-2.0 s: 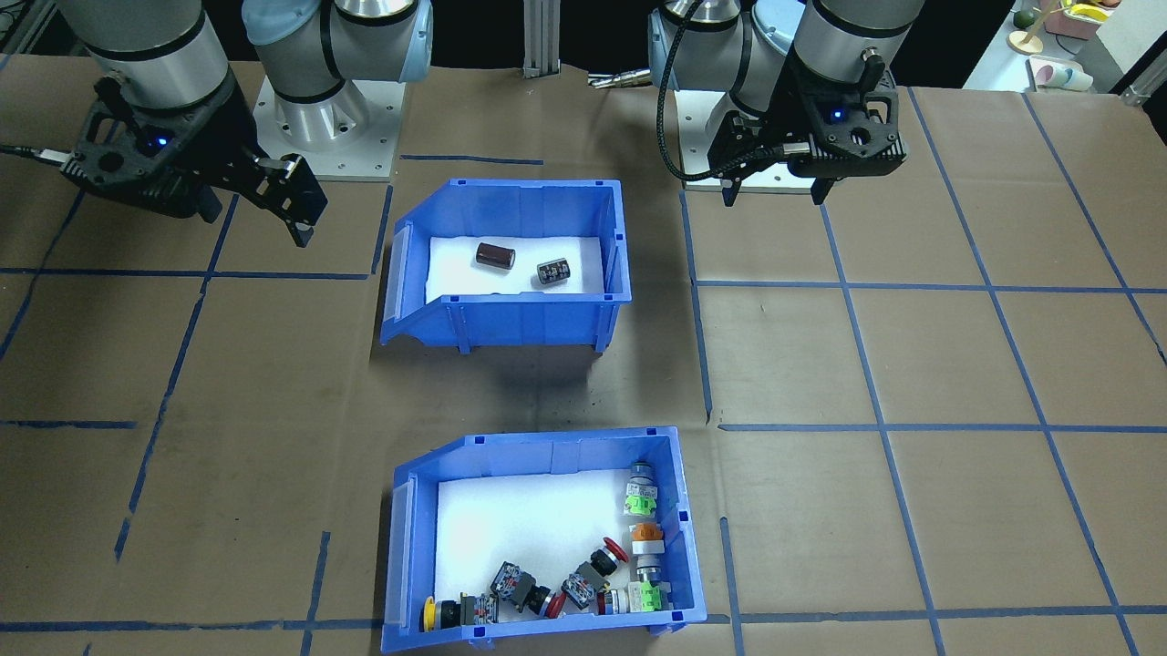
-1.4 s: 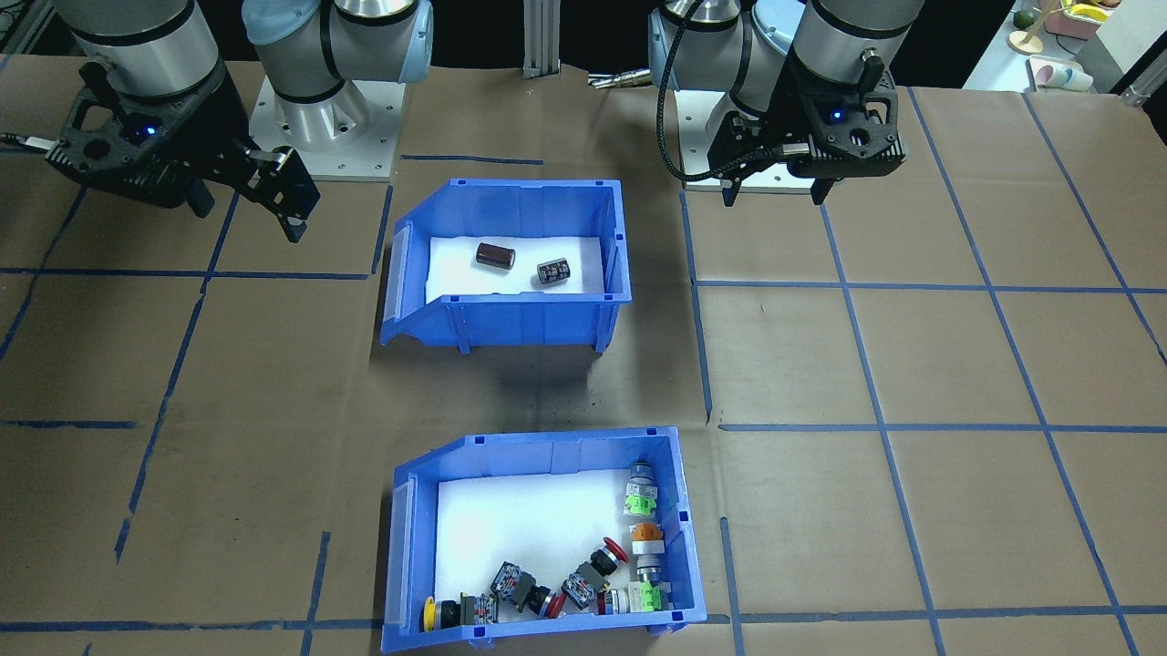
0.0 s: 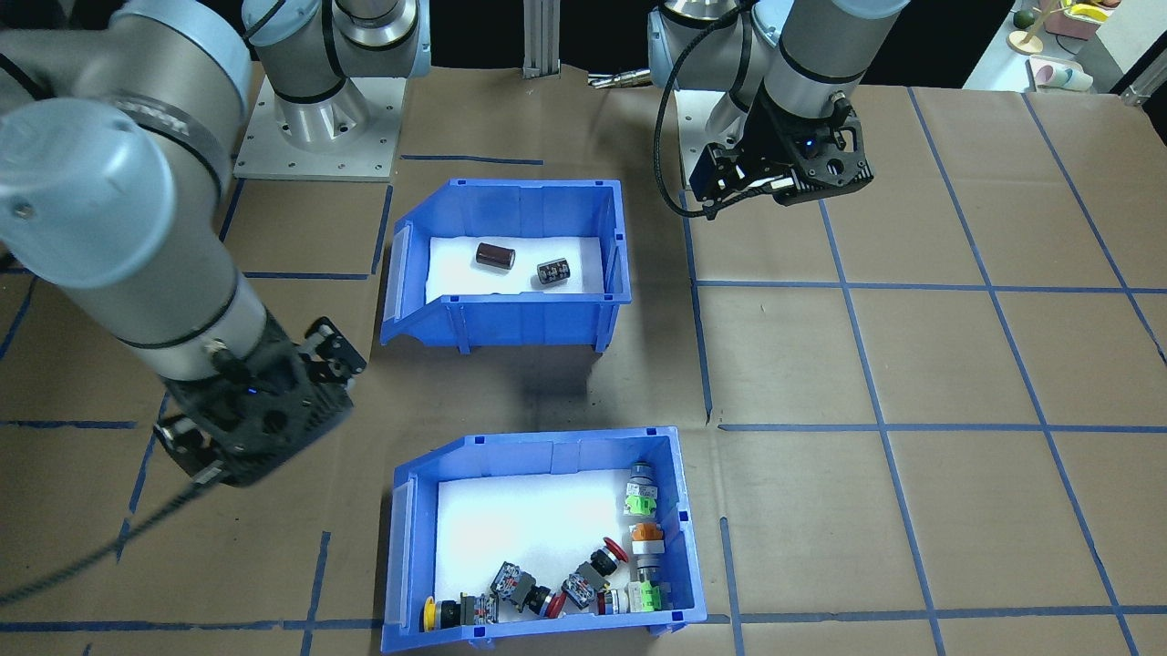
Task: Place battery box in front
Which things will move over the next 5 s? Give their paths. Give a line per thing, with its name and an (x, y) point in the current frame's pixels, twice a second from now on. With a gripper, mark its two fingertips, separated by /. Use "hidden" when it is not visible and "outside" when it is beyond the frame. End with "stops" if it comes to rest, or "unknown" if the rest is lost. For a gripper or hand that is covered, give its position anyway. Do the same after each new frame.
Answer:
blue bin with dark batteries: (509, 266) (509, 266) (509, 266) (509, 266) (509, 266) (509, 266) (509, 263) (513, 262) (540, 273) (615, 329) (597, 399)
blue bin with colourful push buttons: (542, 538) (542, 538) (542, 538) (542, 538) (542, 538) (536, 540) (495, 559) (423, 579) (164, 603) (75, 503) (102, 435)
left gripper: (321, 415)/(233, 472) (492, 470)/(412, 533) (563, 451)/(526, 508) (592, 440)/(584, 489) (586, 454)/(580, 493) (575, 468)/(569, 499) (528, 481)/(521, 508) (444, 497)/(436, 520) (144, 530)/(131, 554) (28, 414)/(18, 430) (57, 348)/(50, 361)
right gripper: (709, 217)/(793, 199) (650, 215)/(725, 186) (602, 196)/(651, 165) (571, 187)/(602, 156) (558, 193)/(585, 162) (546, 199)/(569, 169) (541, 204)/(558, 181) (537, 209)/(550, 193) (543, 217)/(554, 204) (612, 268)/(623, 254) (598, 331)/(609, 317)

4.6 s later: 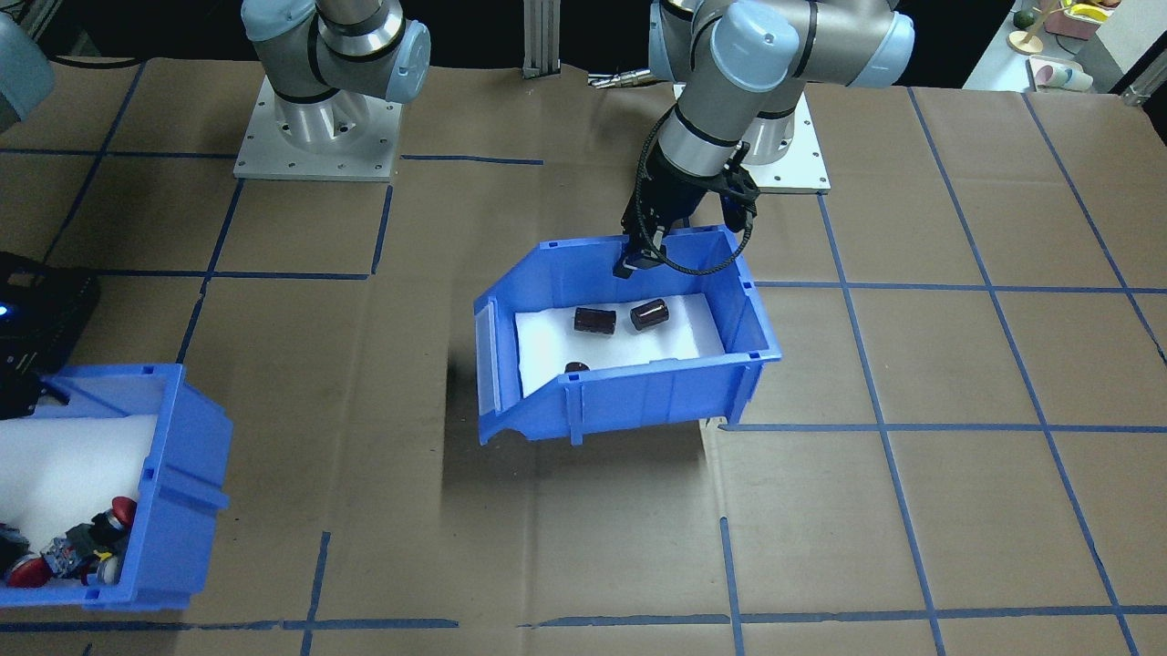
blue bin with dark batteries: (625, 337) (592, 409) (558, 481) (531, 503) (507, 506) stops
blue bin with colourful push buttons: (62, 488) (108, 426) (154, 364) (210, 331) (269, 310) (327, 297) (385, 287) (442, 277) (459, 275) (469, 274) (480, 273)
left gripper: (11, 397)/(2, 412) (65, 340)/(58, 353) (119, 282)/(113, 294) (186, 252)/(182, 263) (258, 232)/(256, 244) (326, 220)/(324, 233) (392, 212)/(389, 225) (457, 203)/(454, 216) (477, 202)/(472, 219) (488, 201)/(482, 225) (500, 200)/(492, 230)
right gripper: (622, 275)/(633, 261) (594, 340)/(606, 327) (566, 406)/(579, 393) (546, 430)/(561, 414) (528, 437)/(547, 417) (562, 390)/(597, 364) (615, 322)/(672, 289) (669, 254)/(748, 215) (681, 220)/(767, 198) (687, 192)/(776, 190) (693, 164)/(786, 182)

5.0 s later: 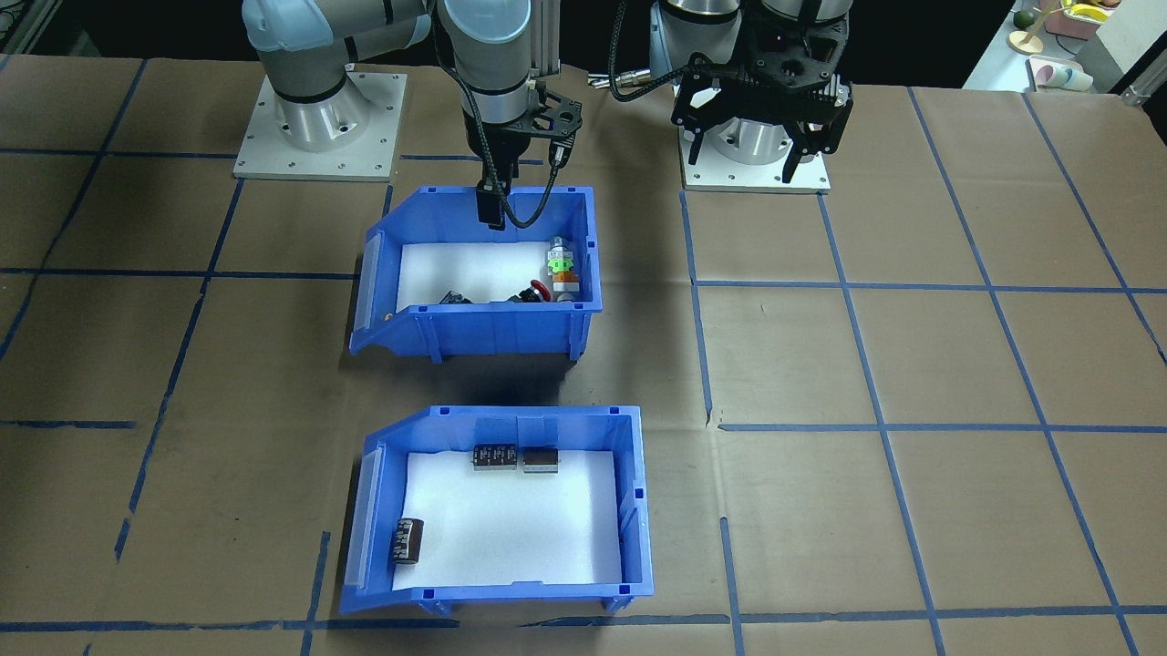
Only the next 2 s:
left gripper: (500, 200)/(492, 230) (450, 205)/(410, 227) (400, 209)/(328, 225) (354, 215)/(254, 221) (326, 226)/(230, 211)
right gripper: (693, 164)/(786, 182) (695, 168)/(788, 186) (697, 173)/(791, 190) (700, 177)/(794, 192) (709, 182)/(800, 188)

